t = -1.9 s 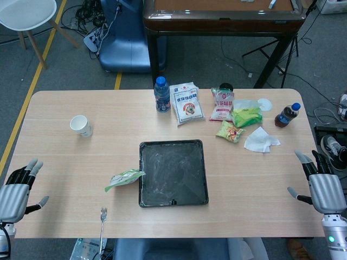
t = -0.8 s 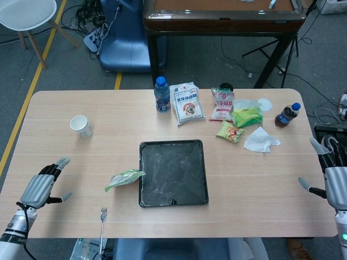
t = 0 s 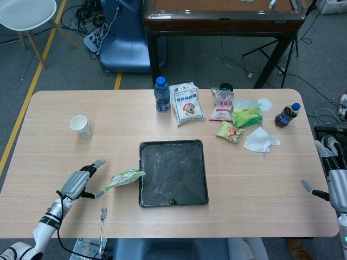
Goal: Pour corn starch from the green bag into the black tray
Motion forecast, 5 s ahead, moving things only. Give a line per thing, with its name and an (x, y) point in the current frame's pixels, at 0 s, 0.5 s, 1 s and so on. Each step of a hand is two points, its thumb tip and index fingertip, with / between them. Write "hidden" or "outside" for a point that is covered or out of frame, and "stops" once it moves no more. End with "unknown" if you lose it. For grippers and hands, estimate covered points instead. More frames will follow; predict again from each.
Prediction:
green corn starch bag: (125, 178) (125, 178) (127, 177) (126, 175) (124, 169) (136, 172) (138, 176) (138, 179) (137, 180) (138, 178) (142, 177)
left robot hand: (104, 192)/(105, 160) (121, 190)/(125, 160) (127, 188)/(132, 163) (128, 184)/(132, 167) (125, 179)/(129, 164) (130, 179)/(138, 166) (136, 180)/(142, 168) (137, 183)/(143, 171) (136, 184)/(143, 172) (138, 182)/(143, 170) (138, 180)/(146, 170)
right robot hand: (303, 181)/(315, 141) (305, 183)/(318, 142) (308, 183)/(321, 144) (308, 183)/(322, 143) (307, 182)/(322, 143) (305, 182)/(320, 143) (306, 183)/(321, 144) (307, 183)/(322, 144) (308, 183)/(322, 145) (309, 184)/(325, 145) (310, 184)/(327, 146)

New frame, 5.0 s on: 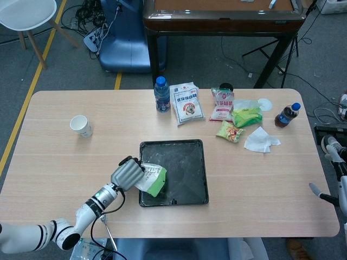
green corn starch bag: (142, 177) (134, 167) (131, 167) (132, 170) (136, 174) (133, 170) (128, 168) (127, 170) (126, 171) (123, 168) (116, 165)
left robot hand: (138, 180)/(146, 170) (127, 176)/(134, 163) (127, 177)/(132, 163) (128, 180)/(132, 164) (131, 183)/(134, 166) (130, 179)/(132, 166) (128, 177)/(128, 163) (126, 179)/(125, 158) (123, 180)/(120, 148) (119, 176)/(116, 156) (114, 174)/(111, 163)

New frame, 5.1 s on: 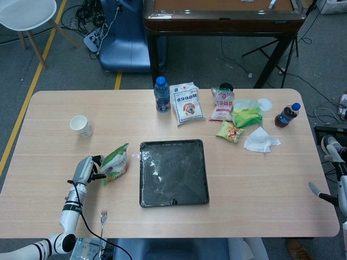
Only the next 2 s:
green corn starch bag: (114, 165) (125, 170) (131, 172) stops
left robot hand: (113, 174)/(110, 164) (123, 183)/(119, 171) (128, 186)/(127, 173) (120, 187)/(121, 161) (98, 186)/(97, 156)

